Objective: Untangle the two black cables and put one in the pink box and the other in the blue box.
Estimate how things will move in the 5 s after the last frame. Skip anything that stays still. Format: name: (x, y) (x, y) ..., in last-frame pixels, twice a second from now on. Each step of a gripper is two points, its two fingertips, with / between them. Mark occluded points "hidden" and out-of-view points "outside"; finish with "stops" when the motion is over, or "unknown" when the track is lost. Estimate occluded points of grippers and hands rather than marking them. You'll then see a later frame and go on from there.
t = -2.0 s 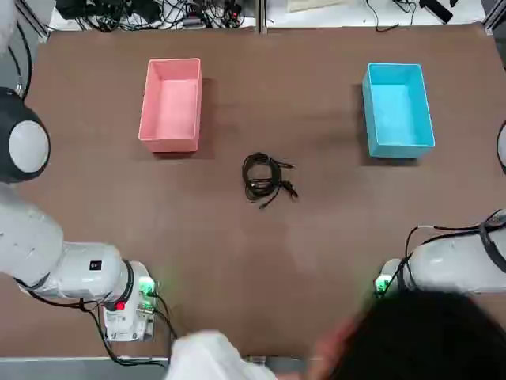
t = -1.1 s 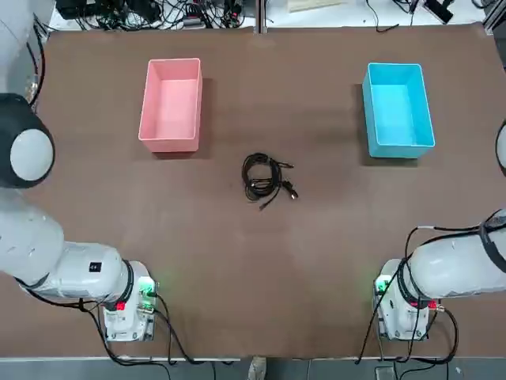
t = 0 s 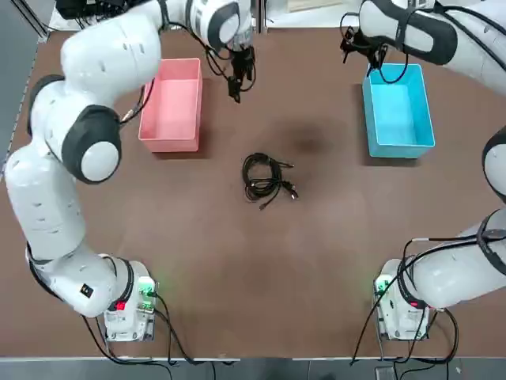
coiled black cable: (263, 178) (263, 178) (263, 178) (263, 178) (263, 176) (262, 161) (264, 122) (276, 113) (281, 99) stops
thin folded black cable: (273, 188) (273, 188) (273, 188) (273, 188) (272, 187) (271, 171) (277, 131) (289, 120) (296, 103) stops
left gripper: (239, 103)/(236, 97) (255, 125)/(254, 119) (261, 150)/(260, 142) (263, 164)/(263, 157) (263, 163)/(263, 158) (261, 146)/(261, 142) (263, 105)/(262, 101) (273, 97)/(271, 93) (277, 82)/(275, 78) stops
right gripper: (344, 63)/(368, 76) (340, 75)/(362, 90) (336, 84)/(357, 100) (333, 89)/(353, 106) (332, 91)/(353, 107) (332, 91)/(352, 107) (331, 88)/(351, 105) (326, 85)/(343, 105) (319, 89)/(335, 111) (314, 84)/(329, 106) (308, 85)/(323, 107)

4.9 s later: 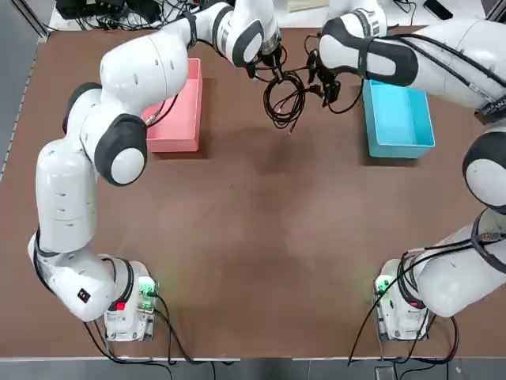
coiled black cable: (285, 98) (285, 98) (285, 97) (282, 94) (277, 91) (256, 92) (215, 87) (191, 79) (166, 71) (157, 69) (171, 86)
thin folded black cable: (300, 102) (300, 102) (300, 102) (300, 100) (303, 97) (349, 88) (387, 82) (391, 91) (395, 99) (390, 108) (386, 112)
left gripper: (280, 82)/(278, 78) (280, 82)/(278, 78) (280, 81)/(278, 77) (277, 79)/(275, 75) (273, 77)/(271, 73) (251, 77)/(250, 73) (211, 68)/(210, 64) (189, 59)/(187, 55) (166, 51)/(164, 47) (160, 49)/(157, 44) (164, 59)/(166, 50)
right gripper: (308, 84)/(323, 107) (307, 89)/(320, 110) (314, 97)/(318, 104) (317, 96)/(320, 101) (323, 93)/(327, 97) (360, 70)/(364, 73) (397, 59)/(400, 61) (399, 69)/(402, 71) (401, 78)/(405, 80) (396, 82)/(407, 88) (394, 70)/(415, 78)

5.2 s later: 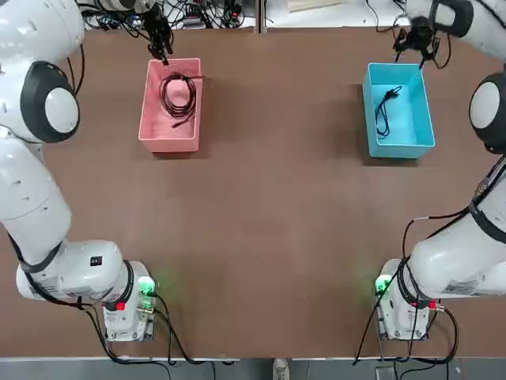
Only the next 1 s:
left gripper: (166, 65)/(171, 54) (150, 48)/(149, 41) outside
right gripper: (395, 62)/(420, 70) (414, 30)/(442, 33) outside

